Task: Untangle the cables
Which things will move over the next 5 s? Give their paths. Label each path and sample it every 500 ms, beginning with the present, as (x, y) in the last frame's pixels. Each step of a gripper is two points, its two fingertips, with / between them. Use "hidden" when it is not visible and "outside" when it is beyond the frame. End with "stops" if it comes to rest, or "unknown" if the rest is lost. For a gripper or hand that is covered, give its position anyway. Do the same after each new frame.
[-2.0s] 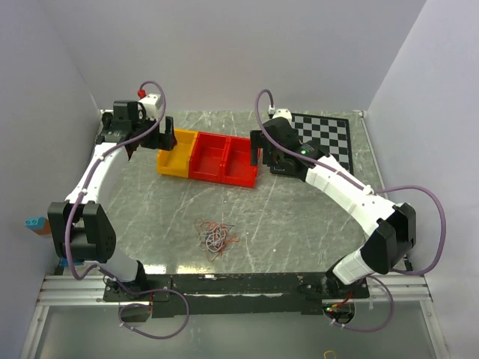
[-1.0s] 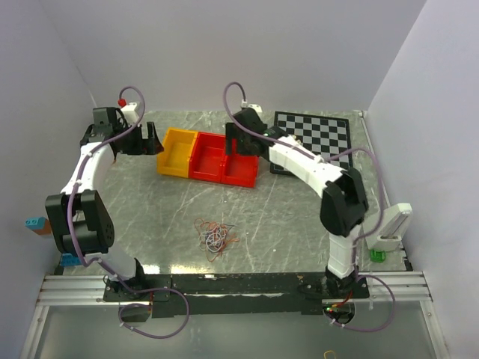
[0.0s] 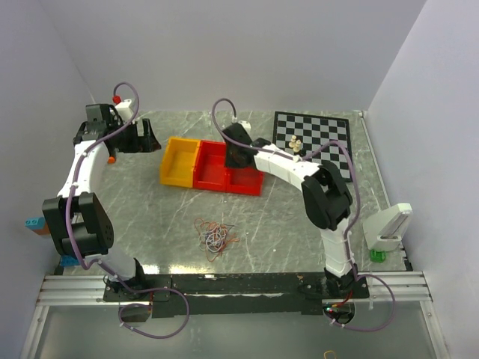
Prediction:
joined yellow and red bins: (213, 166) (216, 184) (228, 194) (231, 197) stops
robot's left gripper: (140, 147)/(160, 147) (145, 147)/(165, 149) (160, 160)/(177, 170) (178, 187)/(188, 205) (191, 206)/(198, 223) (198, 212)/(201, 220) (200, 211)/(202, 219) (197, 215)/(200, 223) (199, 221)/(199, 221) (202, 213)/(202, 213) (198, 222)/(198, 222)
robot's right gripper: (228, 165)/(232, 165) (233, 183)/(237, 184) (245, 192)/(251, 193) (245, 221)/(261, 216) (238, 233)/(250, 227) (238, 232)/(249, 226) (239, 232)/(249, 227) (240, 232)/(250, 227) (240, 232)/(249, 227) (238, 233)/(248, 228) (222, 236)/(233, 227)

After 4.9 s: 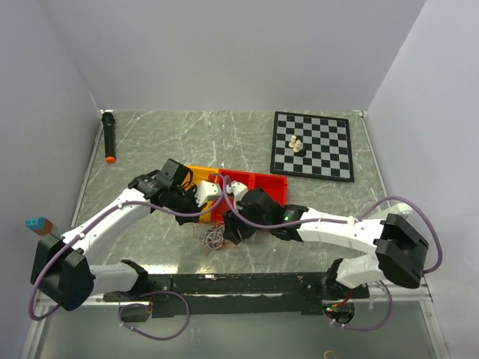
thin orange cable: (209, 235) (209, 237) (208, 237) (208, 237) (208, 237) (208, 237) (217, 230) (205, 233) (188, 202) (167, 148) (150, 116)
thin orange cable: (217, 239) (218, 240) (216, 241) (216, 241) (216, 241) (216, 241) (234, 241) (255, 255) (268, 250) (267, 251) (263, 254)
thin white cable: (215, 238) (215, 238) (213, 239) (213, 239) (213, 239) (213, 238) (231, 233) (248, 239) (260, 234) (263, 238) (256, 246)
thin dark purple cable: (215, 239) (215, 239) (214, 240) (214, 240) (213, 240) (214, 240) (234, 240) (256, 252) (271, 248) (269, 249) (262, 250)
robot's left gripper: (198, 221)/(198, 221) (196, 223)/(196, 223) (195, 220)/(195, 220) (197, 219)/(197, 219) (196, 221)/(196, 221) (196, 221)/(196, 221) (193, 208)/(193, 208) (171, 199)/(171, 199) (146, 168)/(146, 168) (123, 99)/(123, 99) (127, 86)/(127, 86)
robot's right gripper: (224, 236)/(234, 227) (219, 228)/(228, 219) (209, 239)/(215, 227) (211, 235)/(215, 228) (211, 233)/(217, 224) (214, 228)/(214, 228) (241, 222)/(241, 222) (262, 232)/(262, 232) (280, 227)/(280, 227) (278, 236)/(278, 236) (270, 246)/(270, 246)

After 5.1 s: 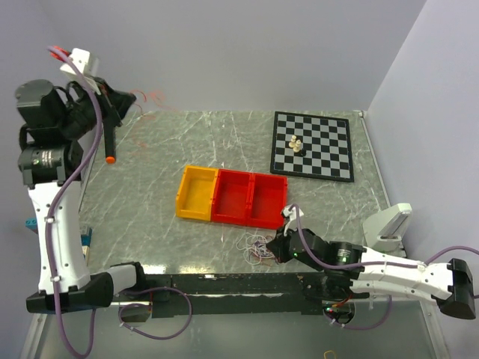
thin orange cable: (147, 111) (174, 132) (177, 144) (178, 129) (178, 149) (188, 155) (192, 156) (194, 176) (195, 188) stops
robot's left gripper: (134, 96)/(134, 96) (154, 119)/(154, 119) (162, 125)/(162, 125) (156, 104)/(156, 104) (166, 128)/(166, 128) (169, 121)/(169, 121) (175, 119)/(175, 119) (181, 146)/(181, 146) (187, 170)/(187, 170) (174, 166)/(174, 166) (177, 168)/(177, 168)
robot's right gripper: (267, 245)/(267, 245) (260, 243)/(260, 243) stops

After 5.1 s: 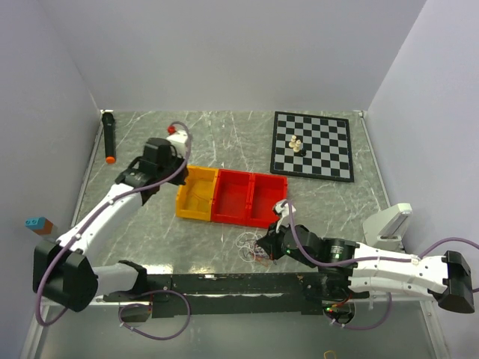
thin orange cable: (260, 254) (260, 254) (258, 255) (239, 258) (244, 256) (249, 254) (254, 253) (256, 254) (257, 253) (257, 253) (254, 251)
thin white cable: (250, 246) (250, 246) (246, 245) (234, 245) (243, 239) (251, 236) (258, 238) (262, 238) stops
thin dark purple cable: (258, 249) (258, 249) (256, 251) (238, 254) (243, 253) (248, 252) (251, 252) (252, 252) (251, 252) stops
robot's left gripper: (188, 173)/(188, 173) (197, 184)/(200, 186) (210, 179)/(220, 196) (220, 219)/(217, 234) (222, 212)/(219, 230) (225, 211)/(224, 230) (237, 236)/(232, 256) (233, 235)/(231, 251) (240, 237)/(242, 251) (242, 236)/(246, 244) (243, 239)/(243, 239)
robot's right gripper: (258, 241)/(258, 241) (258, 241)/(258, 241) (251, 239)/(251, 239) (239, 234)/(239, 234) (241, 228)/(241, 228) (267, 226)/(267, 226) (279, 228)/(279, 228) (283, 228)/(283, 228) stops

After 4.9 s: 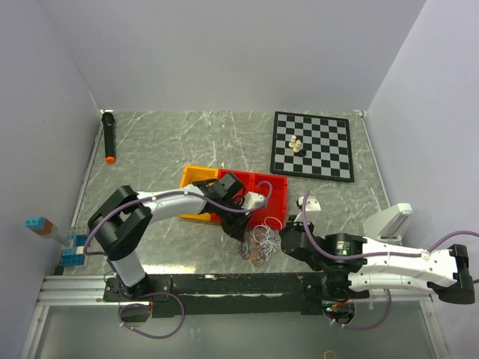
thin orange cable: (256, 253) (239, 237) (232, 202) (213, 183) (206, 189) (203, 189) (201, 190) (201, 194) stops
thin white cable: (265, 239) (261, 238) (259, 241) (259, 242) (259, 242) (258, 243) (257, 243) (258, 244) (258, 251) stops
thin dark purple cable: (249, 251) (244, 242) (243, 252) stops
robot's left gripper: (243, 240)/(243, 240) (232, 223)/(232, 223) (221, 176)/(221, 176) (207, 169)/(207, 169) (191, 158)/(191, 158) (192, 140)/(192, 140) (189, 174)/(189, 174) (192, 178)/(205, 189) (214, 187)/(222, 200) (229, 216)/(232, 232) (232, 221)/(234, 237)
robot's right gripper: (281, 231)/(281, 231) (282, 232)/(282, 232) (280, 236)/(280, 236) (276, 237)/(276, 237) (274, 235)/(274, 235) (272, 236)/(272, 236) (272, 236)/(272, 236) (271, 237)/(271, 237) (270, 242)/(276, 240) (273, 248)/(281, 247) (263, 255)/(270, 253)

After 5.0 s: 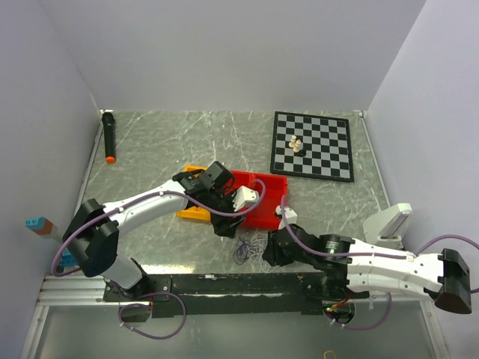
thin white cable: (258, 251) (258, 251) (258, 251) (258, 251) (261, 251) (262, 251) (262, 251) (262, 251) (262, 249) (261, 245) (253, 236)
thin dark purple cable: (242, 251) (242, 251) (242, 251) (242, 251) (243, 251) (244, 251) (244, 251) (244, 251) (244, 244) (240, 229) (238, 194)
robot's left gripper: (232, 221)/(234, 237) (232, 220)/(235, 236) (231, 220)/(233, 236) (230, 219)/(233, 236) (235, 221)/(235, 238) (244, 227)/(241, 239) (247, 237)/(244, 244) (244, 240)/(242, 245) (243, 239)/(243, 239) (231, 203)/(231, 203) (209, 141)/(209, 141)
robot's right gripper: (264, 256)/(270, 255) (268, 261)/(273, 259) (264, 264)/(273, 262) (263, 264)/(267, 263) (273, 262)/(273, 262) (278, 263)/(278, 263) (279, 261)/(279, 261) (280, 260)/(280, 260) (280, 259)/(280, 259) (283, 251)/(283, 251) (286, 256)/(286, 256)

